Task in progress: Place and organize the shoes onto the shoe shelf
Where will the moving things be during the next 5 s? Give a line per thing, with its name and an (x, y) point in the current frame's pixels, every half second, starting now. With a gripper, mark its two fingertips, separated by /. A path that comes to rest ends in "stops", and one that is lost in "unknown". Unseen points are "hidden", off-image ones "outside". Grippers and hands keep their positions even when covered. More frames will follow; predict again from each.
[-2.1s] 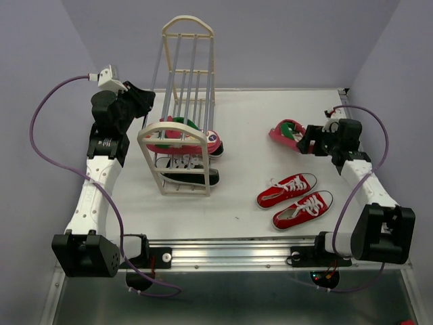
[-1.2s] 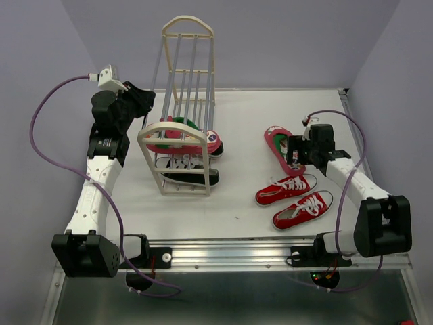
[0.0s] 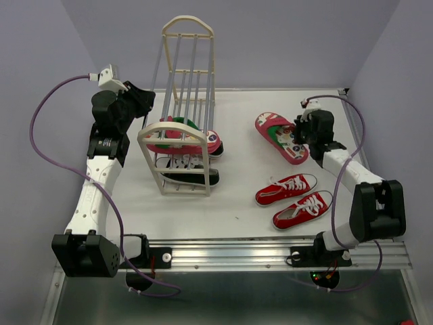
pink and green flip-flop: (281, 138) (245, 114) (215, 108) (196, 103) (190, 102) stops
red sneaker: (286, 190) (286, 190) (286, 190) (286, 190) (286, 190) (286, 190) (286, 190) (286, 190) (286, 190) (285, 186) (276, 152)
robot's right gripper: (292, 131)/(293, 131) (263, 95)/(263, 95) (224, 96)/(224, 96) (201, 91)/(201, 91) (195, 94)/(209, 83) (221, 96)/(243, 89) (268, 179)/(291, 186) (273, 185)/(295, 195) (274, 193)/(294, 203) (279, 198)/(280, 198) (287, 162)/(287, 162)

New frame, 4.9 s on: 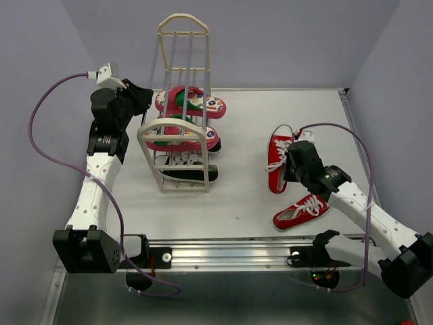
red sneaker: (280, 159) (246, 103) (193, 80) (180, 90) (180, 88) (179, 87) (173, 100) stops
robot's left gripper: (149, 91)/(152, 90) (149, 91)/(152, 90) (150, 92)/(152, 91) (150, 92)/(153, 91) (134, 89)/(148, 82) (71, 92)/(91, 71) (72, 93)/(93, 73) (84, 96)/(106, 79) (90, 101)/(111, 85) stops
robot's right gripper: (286, 169)/(287, 169) (261, 104)/(261, 104) (208, 73)/(208, 73) (191, 81)/(192, 81) (192, 80)/(192, 80) (191, 80)/(191, 79) (174, 84)/(188, 69) (180, 85)/(199, 66) (199, 103)/(217, 82) (196, 106)/(212, 85) (198, 114)/(207, 97)

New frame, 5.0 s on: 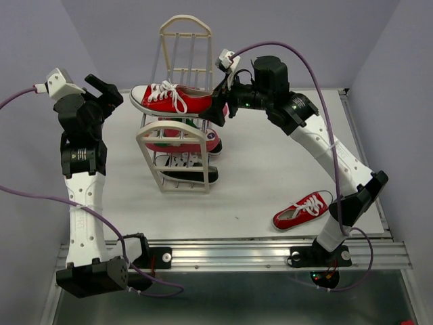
red sneaker: (303, 210) (303, 210) (303, 210) (303, 210) (303, 210) (303, 211) (278, 174) (235, 77) (210, 47) (189, 57) (180, 58)
robot's left gripper: (92, 101)/(113, 85) (92, 101)/(113, 85) (91, 104)/(112, 88) (93, 106)/(114, 90) (96, 106)/(116, 91) (99, 107)/(119, 92) (100, 107)/(120, 92) (101, 107)/(121, 92) (103, 107)/(123, 92) stops
robot's right gripper: (198, 114)/(207, 97) (197, 116)/(209, 95) (256, 117)/(282, 115) (284, 194)/(308, 207) (285, 217)/(306, 233) (283, 224)/(288, 227) (290, 194)/(290, 194) (270, 81)/(270, 81) (242, 44)/(243, 44) (217, 49)/(217, 49) (207, 49)/(207, 49)

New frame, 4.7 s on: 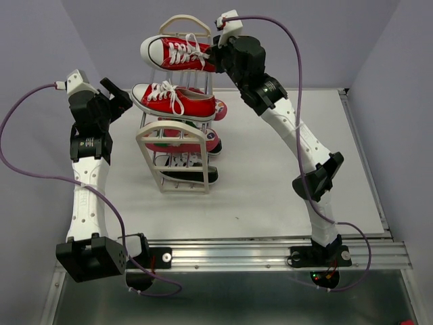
red sneaker: (183, 54) (177, 61) (171, 65) (167, 63) (165, 62) (166, 62) (167, 61) (171, 59) (177, 64) (177, 69) (175, 71)
robot's left gripper: (106, 107)/(126, 93) (106, 106)/(126, 93) (107, 106)/(127, 93) (106, 107)/(126, 93) (99, 104)/(120, 89) (101, 98)/(122, 84) (107, 93)/(128, 81) (108, 89)/(129, 78) (111, 87)/(132, 76) (113, 88)/(134, 77) (113, 95)/(134, 84)
robot's right gripper: (212, 47)/(212, 47) (205, 51)/(205, 51) (193, 51)/(205, 47) (198, 49)/(211, 46) (193, 51)/(217, 47) (190, 36)/(214, 34) (195, 42)/(198, 41) (200, 40)/(201, 40) (211, 58)/(211, 58) (205, 62)/(212, 60) (195, 67)/(210, 61)

